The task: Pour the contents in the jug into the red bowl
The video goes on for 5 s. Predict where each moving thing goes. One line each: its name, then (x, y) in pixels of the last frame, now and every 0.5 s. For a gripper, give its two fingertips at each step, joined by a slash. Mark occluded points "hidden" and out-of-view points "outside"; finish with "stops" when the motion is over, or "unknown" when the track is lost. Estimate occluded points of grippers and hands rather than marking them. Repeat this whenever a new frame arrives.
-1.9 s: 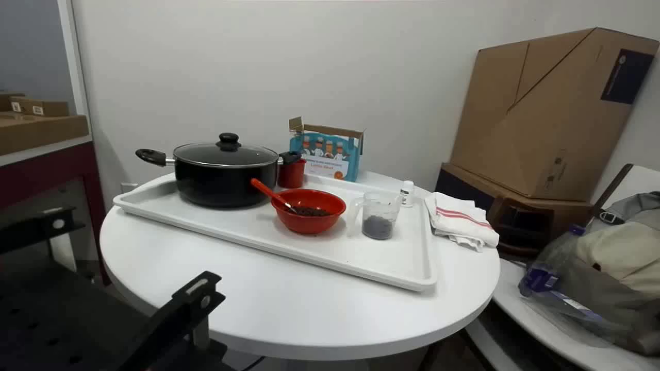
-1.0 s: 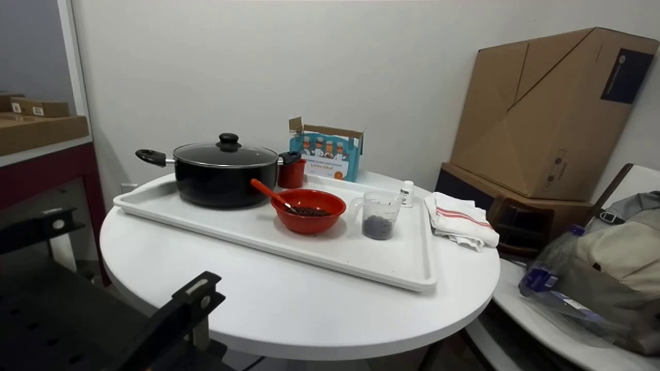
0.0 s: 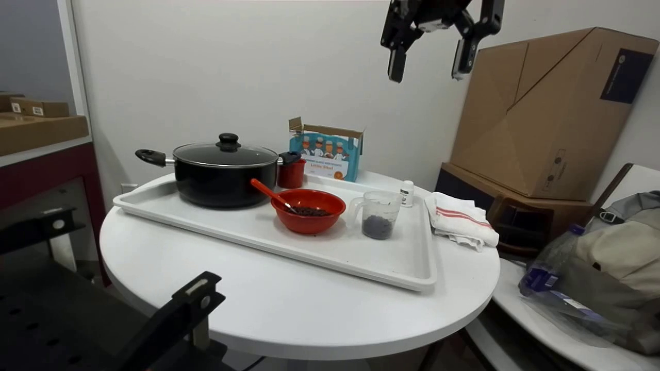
clear plastic measuring jug: (377, 215) (377, 215) (377, 215) (377, 215) (377, 215) (377, 215) (377, 215) (379, 213) (407, 182) (375, 166) (343, 150)
gripper: (458, 79)/(399, 83) (419, 122)/(376, 118) (402, 156)/(365, 148) (394, 181)/(363, 170) (385, 196)/(356, 182) (377, 210)/(355, 198) (368, 212)/(360, 207) (369, 211)/(360, 207) (406, 181)/(393, 178) (415, 129)/(399, 127) (376, 118)/(360, 116)

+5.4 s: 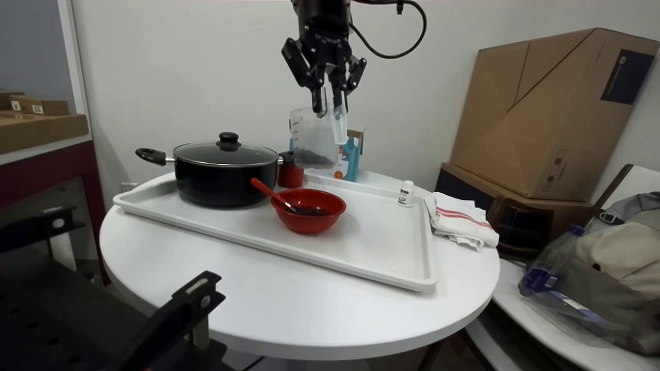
clear plastic measuring jug: (317, 137) (348, 153) (366, 158) (370, 154) (374, 162) (364, 164) (345, 156) (338, 149) (337, 138) (336, 132) (335, 125)
gripper: (341, 119)/(326, 117) (377, 132)/(366, 132) (382, 133)/(374, 136) (390, 125)/(384, 131) (389, 142)/(385, 149) (376, 143)/(374, 150) (354, 135)/(356, 143) (343, 126)/(347, 134) (339, 116)/(345, 123) (328, 108)/(335, 115) (329, 106)/(337, 113)

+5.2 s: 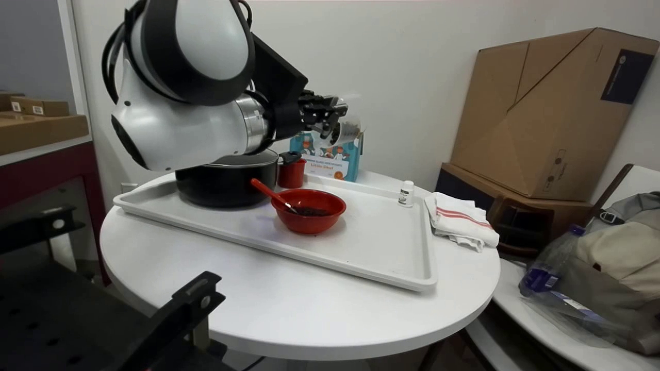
clear plastic measuring jug: (335, 123) (340, 117) (340, 113) (338, 110) (336, 107) (335, 103) (333, 97) (332, 93) (333, 90) (336, 90) (356, 99)
gripper: (333, 102)/(341, 110) (340, 96)/(349, 103) (338, 93)/(347, 100) (337, 89)/(347, 96) (334, 87)/(345, 94) (333, 84)/(343, 90) (330, 77)/(341, 83) (327, 72)/(339, 78) (325, 69)/(337, 75) (328, 67)/(340, 72) (352, 81)/(362, 88)

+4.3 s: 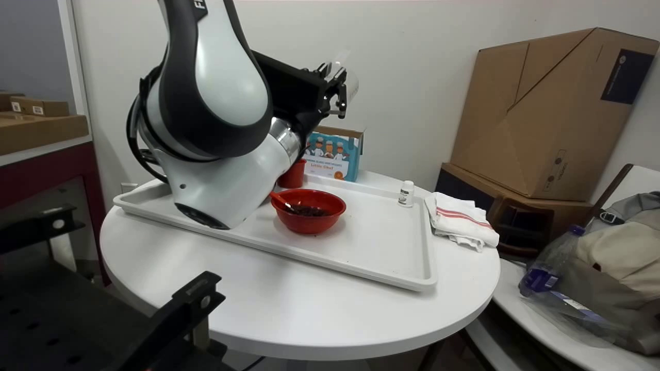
clear plastic measuring jug: (333, 89) (341, 92) (373, 107) (389, 122) (419, 130) (474, 132) (475, 181) (436, 204) (383, 210) (371, 222) (367, 227)
gripper: (327, 69)/(339, 74) (335, 73)/(347, 79) (371, 89)/(380, 98) (391, 107)/(395, 119) (412, 110)/(410, 124) (503, 98)/(494, 111) (526, 156)/(508, 166) (450, 186)/(430, 187) (380, 205)/(364, 199) (357, 235)/(346, 225) (366, 231)/(356, 221)

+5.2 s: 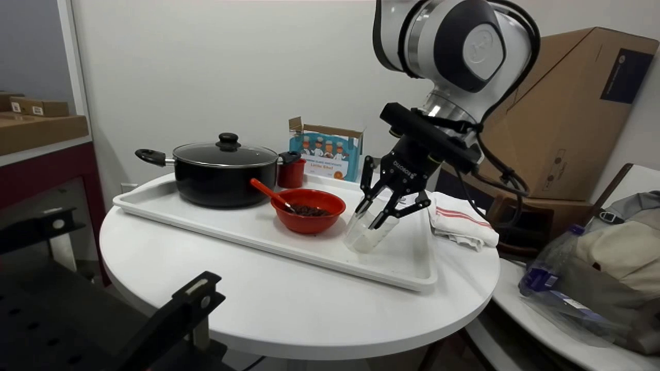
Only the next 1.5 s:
gripper: (370, 231)/(359, 221) (382, 238)/(361, 227) (404, 220)/(359, 199) (374, 165)/(320, 154)

